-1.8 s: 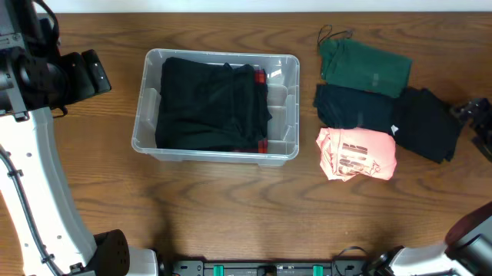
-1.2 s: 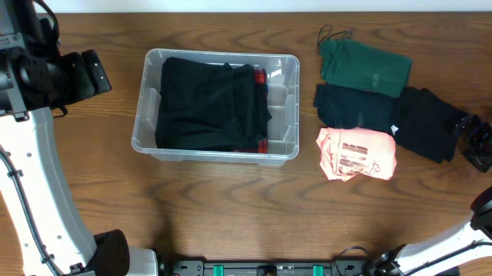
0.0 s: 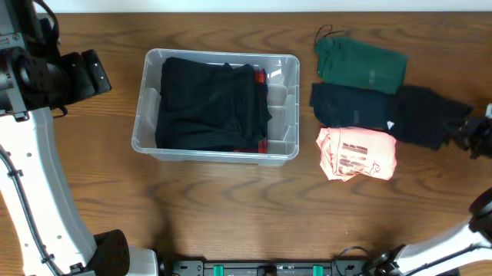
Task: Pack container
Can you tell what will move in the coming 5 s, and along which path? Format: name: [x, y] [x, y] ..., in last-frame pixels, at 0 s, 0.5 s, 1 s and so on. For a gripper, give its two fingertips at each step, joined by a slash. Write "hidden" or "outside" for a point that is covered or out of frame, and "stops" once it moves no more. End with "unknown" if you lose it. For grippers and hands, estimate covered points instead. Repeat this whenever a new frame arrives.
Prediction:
black garment with white logo: [426, 116] [354, 54] [192, 81] [196, 105] stops
green garment: [361, 65] [361, 65] [361, 65] [361, 65] [361, 65] [361, 65] [361, 65] [359, 64] [393, 50] [299, 57] [203, 74]
robot's right gripper: [445, 121]/[445, 121] [366, 56]/[366, 56] [215, 81]/[216, 81] [218, 107]/[220, 107] [322, 59]/[336, 64] [408, 67]/[423, 81] [394, 80]/[408, 97] [390, 85]/[391, 86] [417, 41]/[417, 41] [334, 11]/[334, 11] [194, 62]/[194, 62]

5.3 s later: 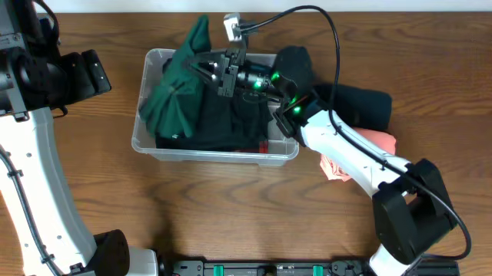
green garment: [178, 88] [176, 90] [194, 60] [179, 71] [164, 85] [174, 92] [205, 103] [219, 113] [244, 116] [249, 119] [249, 122]
robot's right gripper: [186, 60]/[186, 60] [187, 60]/[187, 60] [212, 30]/[212, 30] [179, 50]/[179, 50] [167, 58]/[167, 58] [188, 78]/[188, 78] [249, 83]/[249, 83] [261, 116]/[261, 116] [296, 115]/[296, 115] [293, 125]/[309, 120] [287, 96]/[287, 96]

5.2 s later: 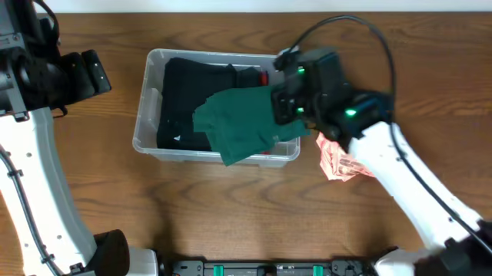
green garment: [249, 123] [242, 125] [236, 128] [234, 130] [235, 130] [239, 128] stops
folded navy garment: hidden hidden [351, 107] [351, 107] [351, 107] [351, 107] [351, 107] [351, 107] [351, 99] [262, 37] [233, 59]
robot's right gripper: [271, 97]/[271, 97] [262, 123]/[262, 123] [235, 99]/[235, 99] [211, 129]/[211, 129] [237, 104]/[247, 98] [358, 63]/[388, 71] [373, 93]/[393, 108] [371, 106]/[380, 113] [373, 88]/[373, 88] [291, 33]/[291, 33] [208, 73]/[208, 73]

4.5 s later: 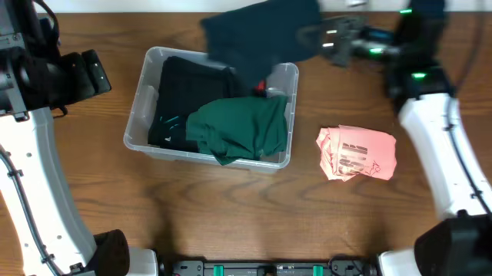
folded navy garment: [262, 37] [233, 59] [204, 82] [193, 90] stops
pink printed shirt: [356, 153] [356, 153] [356, 153] [356, 153] [356, 153] [356, 153] [356, 142] [321, 111] [262, 72] [244, 68] [251, 77]
robot's right gripper: [291, 33]/[291, 33] [208, 73]/[208, 73] [217, 92]/[227, 94] [346, 67]/[374, 79] [403, 117]/[427, 137] [376, 145]/[395, 162] [371, 152]/[371, 152] [368, 65]/[368, 65] [278, 53]/[278, 53] [258, 83]/[258, 83] [276, 86]/[276, 86]

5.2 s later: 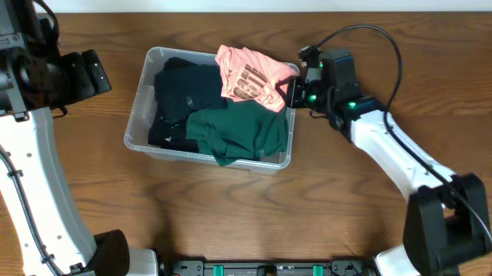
black garment with white logo: [191, 104] [191, 104] [191, 105] [192, 107] [193, 109] [194, 110] stops
green garment: [240, 130] [240, 130] [239, 133] [241, 137] [240, 139] [240, 141] stops
folded navy garment: [193, 90] [193, 90] [193, 91] [196, 93] [197, 94] [199, 95] [201, 95] [203, 96] stops
pink printed shirt: [254, 77] [253, 78] [252, 80] [257, 85] [259, 91] [260, 96] [264, 98] [267, 100] stops
clear plastic bin: [214, 109] [214, 109] [214, 109] [216, 112] [216, 113] [217, 114] [219, 115] [221, 116] stops
robot's right gripper: [278, 86]/[284, 87] [273, 51]/[276, 50] [246, 93]/[246, 93] [246, 74]/[261, 69] [256, 74]/[260, 74] [259, 91]/[262, 91] [246, 55]/[246, 55] [243, 91]/[243, 91] [284, 57]/[314, 46] [321, 64]/[362, 44] [373, 93]/[429, 80]

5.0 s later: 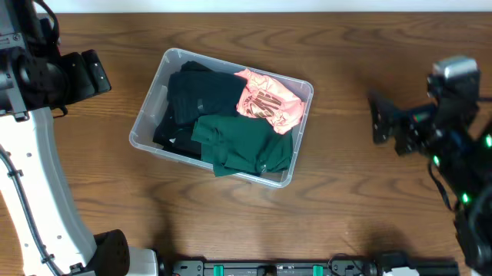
robot's left gripper: [46, 96]/[97, 77] [46, 96]/[97, 77] [46, 96]/[97, 77] [46, 96]/[97, 77] [46, 96]/[97, 77] [46, 96]/[97, 77] [46, 96]/[97, 77] [27, 114]/[85, 91] [89, 122]/[140, 117] [119, 150]/[165, 150] [125, 168]/[170, 168]
robot's right gripper: [373, 93]/[429, 80] [380, 143]/[434, 138] [362, 166]/[408, 162] [351, 172]/[394, 167] [348, 173]/[389, 168] stops

